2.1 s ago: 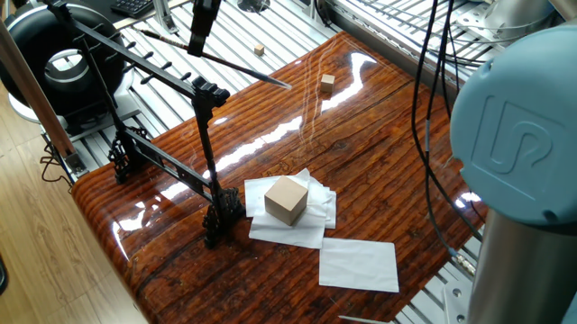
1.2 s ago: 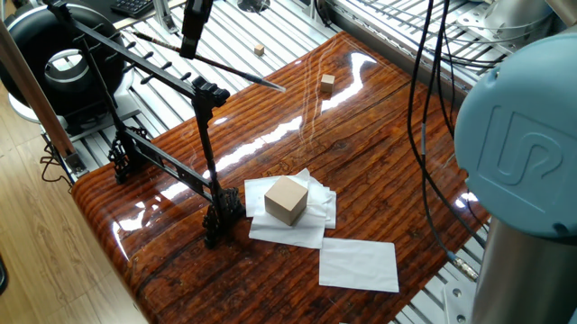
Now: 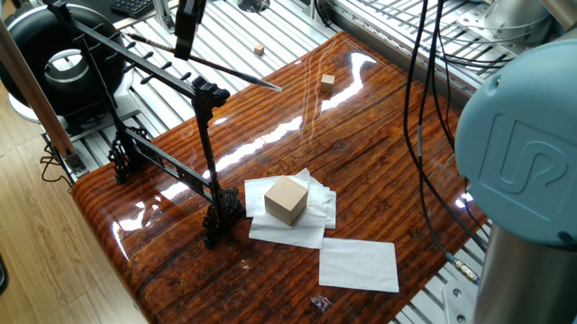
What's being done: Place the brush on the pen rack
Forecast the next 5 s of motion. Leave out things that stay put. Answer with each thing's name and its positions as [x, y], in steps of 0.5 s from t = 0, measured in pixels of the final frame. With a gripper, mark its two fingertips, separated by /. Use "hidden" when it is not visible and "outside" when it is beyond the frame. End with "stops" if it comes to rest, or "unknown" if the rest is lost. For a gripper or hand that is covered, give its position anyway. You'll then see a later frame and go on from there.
gripper: [184, 59]/[184, 59] [183, 58]/[184, 58] [176, 59]/[176, 59] [172, 58]/[172, 58] [172, 56]/[172, 56] [177, 56]/[177, 56] [181, 58]/[181, 58] [183, 59]/[183, 59] stops

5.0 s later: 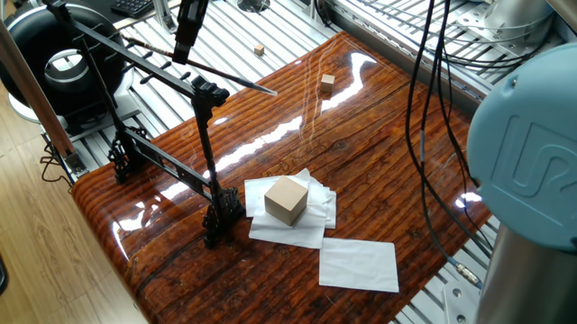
gripper: [181, 63]/[181, 63] [182, 64]/[182, 64] [182, 65]/[183, 64] [182, 65]/[182, 65] [180, 66]/[180, 65] [178, 66]/[178, 66] [178, 67]/[179, 64] [188, 68]/[188, 65] [194, 73]/[195, 62] [198, 73]/[198, 62] [198, 66]/[198, 64]

